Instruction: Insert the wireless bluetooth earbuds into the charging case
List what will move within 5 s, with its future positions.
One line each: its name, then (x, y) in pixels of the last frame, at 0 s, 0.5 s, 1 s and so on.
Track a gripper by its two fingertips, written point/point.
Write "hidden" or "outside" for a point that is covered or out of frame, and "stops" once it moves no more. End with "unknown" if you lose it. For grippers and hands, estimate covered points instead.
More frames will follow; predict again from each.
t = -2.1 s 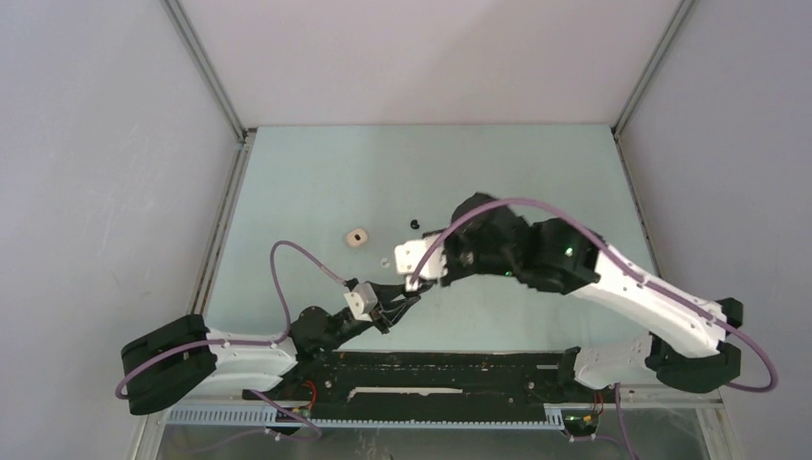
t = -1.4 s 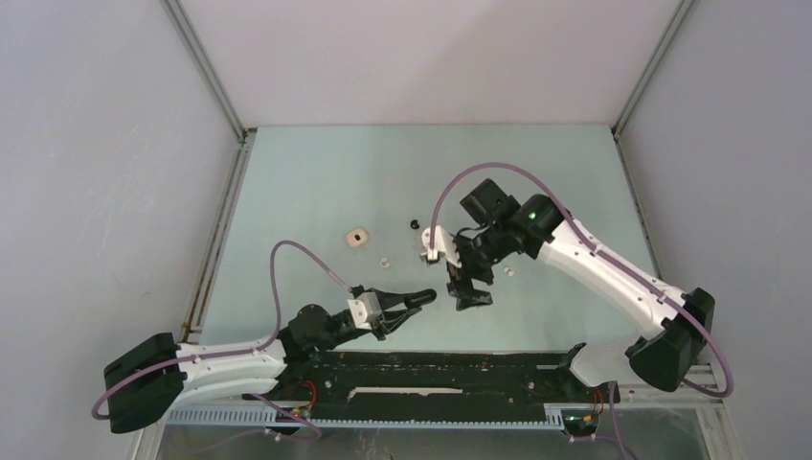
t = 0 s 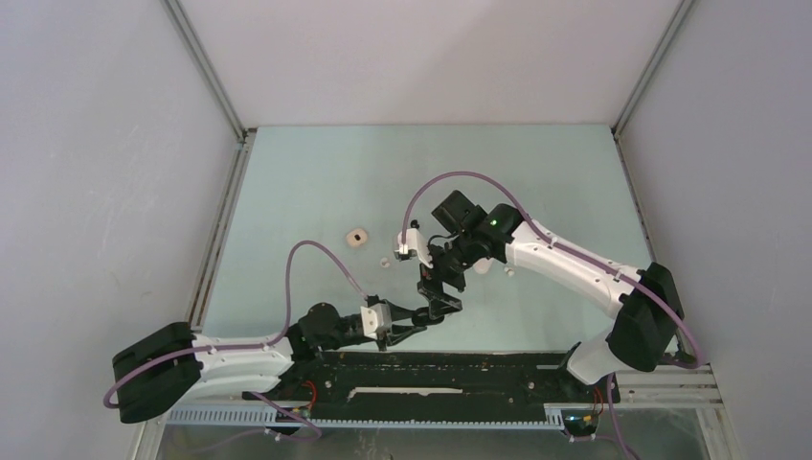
black charging case: (429, 315) (430, 314) (399, 284) (389, 272) stops
robot's left gripper: (425, 317)/(427, 325) (427, 318)/(428, 326) (406, 292)/(409, 299) (387, 279)/(392, 285) (390, 280)/(395, 285) stops
robot's right gripper: (431, 315)/(427, 284) (437, 298)/(437, 267) (451, 216)/(464, 198) (427, 213)/(430, 210) (406, 219)/(408, 217) (410, 221)/(411, 220) (412, 219)/(415, 216) (416, 222)/(419, 219) (418, 224)/(422, 220) stops

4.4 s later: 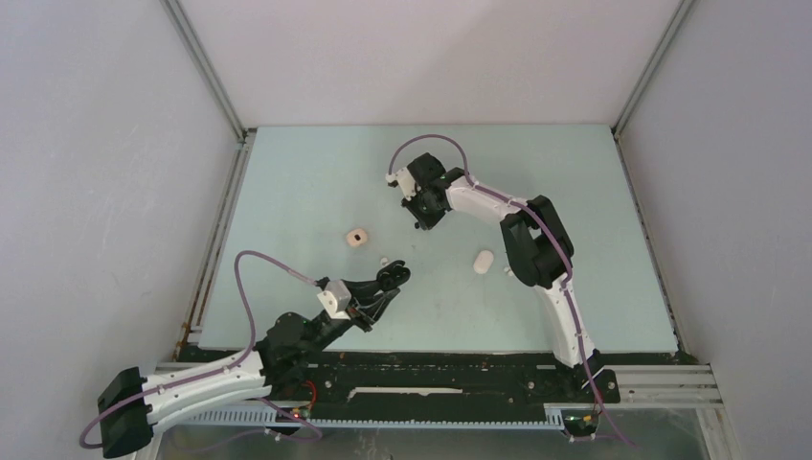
black charging case: (395, 273) (395, 273) (395, 273) (395, 273) (396, 274) (396, 274) (396, 275) (397, 276) (397, 276) (402, 281) (409, 288)
black earbud: (417, 226) (415, 226) (413, 225) (411, 223) (411, 221) (411, 221) (411, 222) (411, 224) (423, 237) (441, 225) (439, 251)
robot's left gripper: (394, 281)/(399, 287) (394, 281)/(399, 287) (394, 281)/(399, 287) (395, 282)/(399, 288) (395, 282)/(400, 288) (396, 283)/(401, 289) (396, 283)/(401, 289) (396, 283)/(401, 289) (396, 283)/(401, 289) (398, 284)/(403, 291) (412, 306)/(416, 312)
robot's right gripper: (424, 227)/(426, 225) (418, 230)/(422, 226) (415, 226)/(419, 221) (411, 223)/(412, 221) (405, 207)/(406, 205) (411, 217)/(413, 214) (411, 220)/(412, 215) (411, 222)/(411, 221) (424, 237)/(424, 237) (442, 218)/(442, 218) (438, 256)/(438, 256)

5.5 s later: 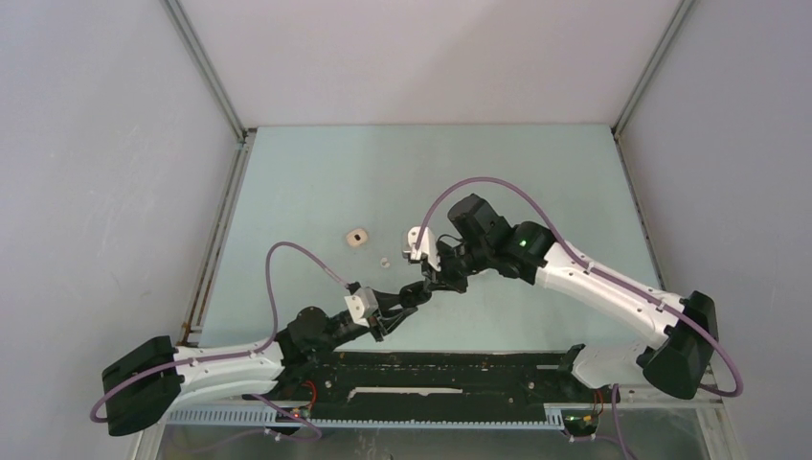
black charging case: (415, 294) (414, 292) (411, 290) (404, 284) (394, 271) stops
black earbud: (425, 288) hidden hidden (447, 276) (454, 292) (455, 292) stops
robot's left gripper: (413, 299)/(417, 306) (413, 298)/(416, 305) (411, 295)/(415, 302) (402, 290)/(406, 295) (393, 278)/(398, 284) stops
robot's right gripper: (424, 288)/(424, 288) (420, 286)/(420, 286) (419, 284)/(419, 284) (447, 270)/(447, 270) (454, 288)/(454, 288) (458, 286)/(460, 282) (452, 285)/(454, 280) (451, 287)/(453, 282) (452, 292)/(454, 288) stops

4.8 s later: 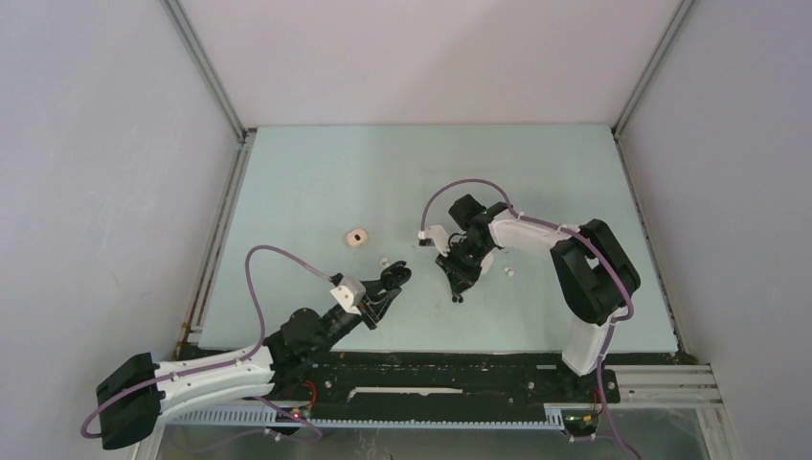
black charging case: (396, 273) (396, 274) (399, 278) (406, 291) (415, 307) (418, 310) (418, 310) (418, 309) (417, 306) (416, 302) (415, 298)
robot's left gripper: (394, 281)/(400, 286) (395, 281)/(400, 287) (395, 282)/(400, 287) (405, 298)/(409, 305) (413, 314)/(416, 322) (415, 313)/(418, 321) (415, 313)/(418, 321) (415, 313)/(418, 321) (416, 311)/(418, 319) (417, 311)/(419, 318) (411, 300)/(415, 307)
robot's right gripper: (454, 294)/(454, 293) (455, 296)/(455, 294) (457, 296)/(457, 296) (455, 292)/(455, 292) (443, 312)/(443, 312) (426, 310)/(426, 310) (425, 309)/(425, 309) (425, 308)/(425, 308) (433, 304)/(431, 296) (433, 311)/(429, 291) (443, 312)/(439, 282)

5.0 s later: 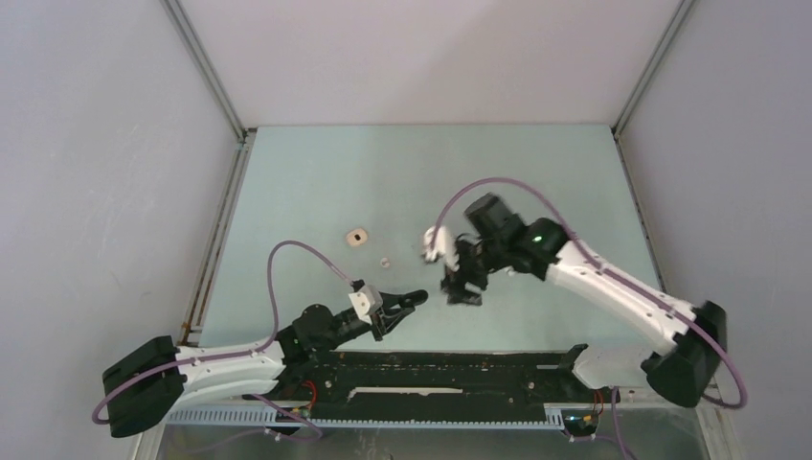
black charging case: (415, 297) (426, 283) (437, 268) hidden hidden hidden hidden hidden hidden (434, 262) (434, 262)
robot's left gripper: (410, 299)/(414, 306) (447, 259)/(452, 263) (444, 265)/(449, 265) (414, 265)/(426, 266) (463, 243)/(478, 250) (474, 252)/(490, 261) (479, 269)/(494, 278) (474, 275)/(480, 278) (432, 265)/(449, 273) (410, 263)/(433, 270) (417, 264)/(439, 272)
robot's right gripper: (448, 301)/(447, 271) (487, 248)/(506, 223) (491, 248)/(509, 225) (492, 249)/(511, 226) (513, 233)/(540, 215) (520, 230)/(548, 215) (519, 231)/(547, 215) (520, 230)/(548, 215) (498, 251)/(519, 236) (483, 269)/(499, 255) (485, 267)/(492, 260)

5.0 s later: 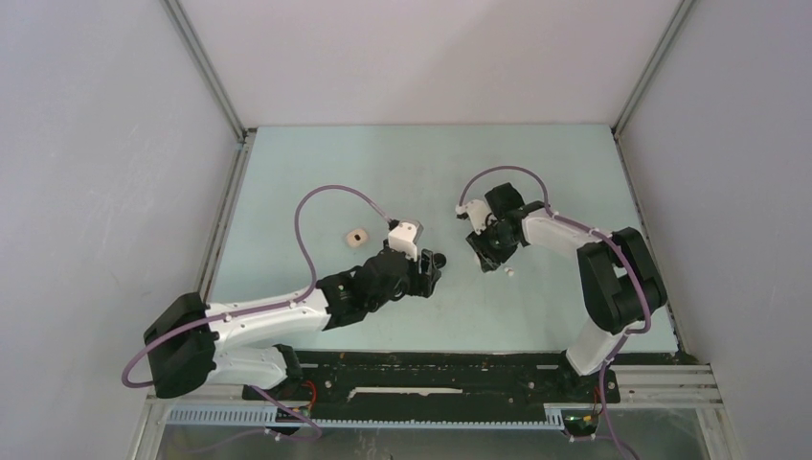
white charging case: (485, 259) (480, 258) (476, 261) (476, 267) (476, 271) (451, 308) (447, 304) (451, 300) (455, 300) stops
robot's left gripper: (417, 265)/(439, 272) (433, 268)/(451, 274) (456, 266)/(469, 271) (465, 270)/(475, 271) (472, 271)/(477, 272) (450, 305)/(452, 310) (447, 300)/(449, 308) (452, 297)/(454, 305) (456, 296)/(459, 305) (444, 288)/(457, 321) (446, 299)/(453, 319)
robot's right gripper: (485, 267)/(493, 260) (483, 255)/(488, 243) (480, 272)/(482, 259) (478, 278)/(479, 264) (477, 280)/(478, 266) (479, 286)/(479, 265) (467, 312)/(463, 293) (466, 317)/(461, 300) (464, 311)/(462, 304) (469, 310)/(468, 302) (471, 311)/(469, 303)

